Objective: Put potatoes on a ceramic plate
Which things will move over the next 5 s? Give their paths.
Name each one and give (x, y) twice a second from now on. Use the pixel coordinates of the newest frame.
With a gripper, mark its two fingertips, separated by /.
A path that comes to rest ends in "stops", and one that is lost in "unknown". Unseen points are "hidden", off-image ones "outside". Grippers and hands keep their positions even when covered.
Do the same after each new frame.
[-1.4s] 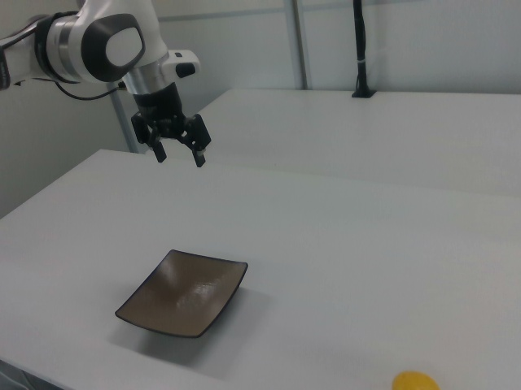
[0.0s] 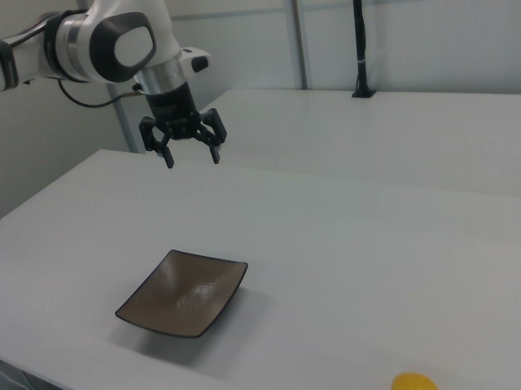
yellow potato: (416, 388) (416, 388) (416, 388) (416, 388) (416, 388) (416, 388) (416, 388) (408, 371) (399, 352) (348, 311) (257, 248)
gripper: (216, 162)/(174, 166) (236, 178)/(191, 191) (277, 193)/(228, 208) (358, 252)/(305, 269) (408, 322)/(356, 341) (433, 363)/(382, 386) (436, 382)/outside outside (433, 381)/outside (378, 294)/(340, 306) (279, 243)/(241, 248)

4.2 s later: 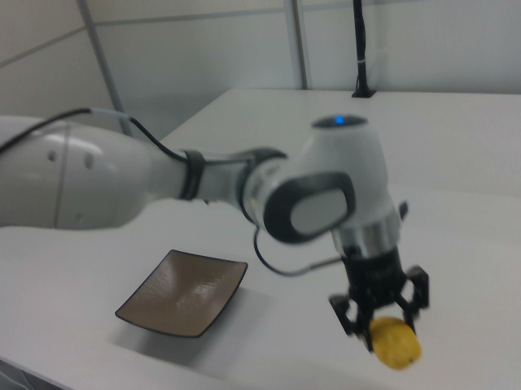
yellow potato: (395, 342) (303, 280) (227, 239) (187, 241) (185, 264) (184, 285) (185, 288) (186, 291) stops
gripper: (413, 339)/(377, 354) (324, 264)/(285, 273) (247, 232)/(213, 234) (208, 243)/(179, 239) (201, 271)/(175, 267) (203, 287)/(179, 282) (210, 286)/(175, 280) (213, 242)/(178, 237) (199, 167)/(168, 159) (185, 151)/(154, 142) (198, 146)/(163, 141)

